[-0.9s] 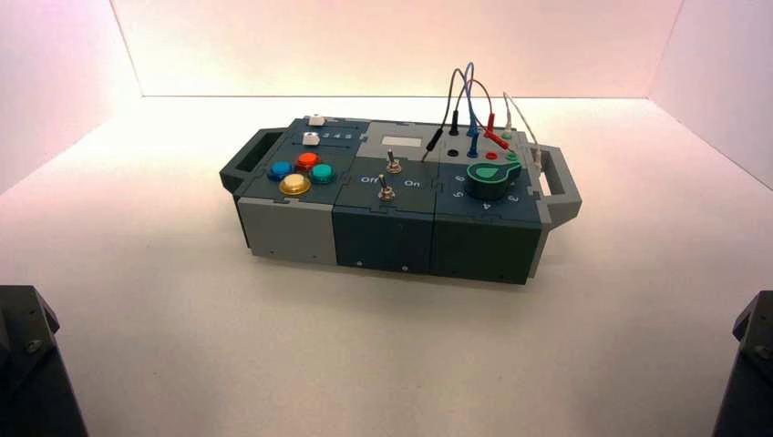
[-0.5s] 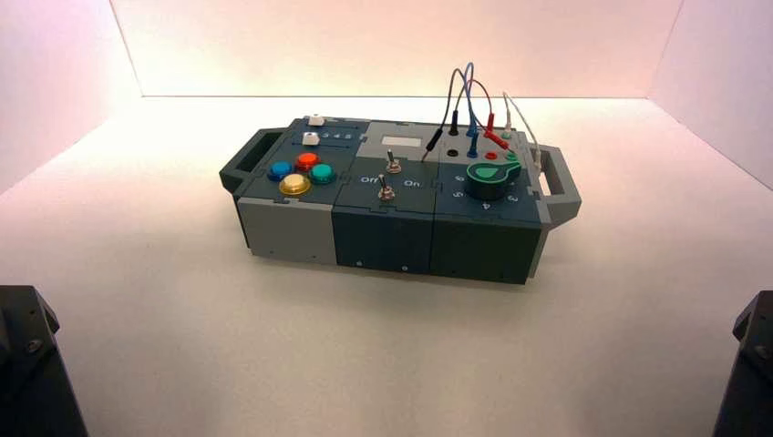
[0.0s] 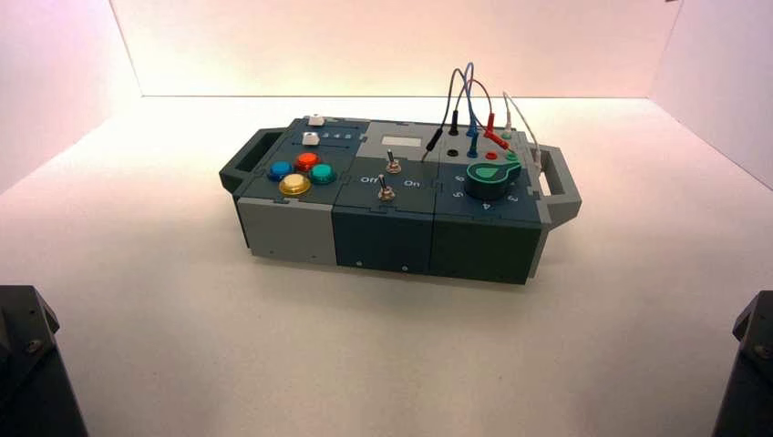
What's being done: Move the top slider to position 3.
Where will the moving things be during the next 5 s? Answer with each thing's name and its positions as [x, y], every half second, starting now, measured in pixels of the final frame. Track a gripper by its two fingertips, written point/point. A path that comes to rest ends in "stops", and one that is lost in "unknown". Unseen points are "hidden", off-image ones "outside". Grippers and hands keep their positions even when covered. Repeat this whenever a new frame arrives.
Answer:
robot's right gripper: outside outside [377, 50]/[377, 50] [308, 83]/[308, 83] [290, 100]/[291, 100] [294, 101]/[295, 101] [303, 111]/[303, 111] [309, 109]/[310, 109] stops

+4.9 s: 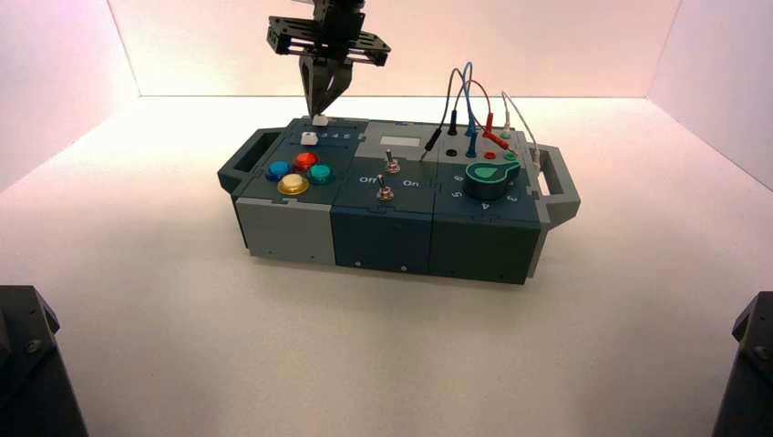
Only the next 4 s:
robot's right gripper: [313, 110]/[313, 110] [323, 115]/[323, 115] [320, 108]/[320, 108] [331, 91]/[331, 91] [353, 96]/[354, 96] [347, 108]/[347, 108] [342, 111]/[342, 111] [339, 114]/[340, 114] [338, 118]/[338, 118]

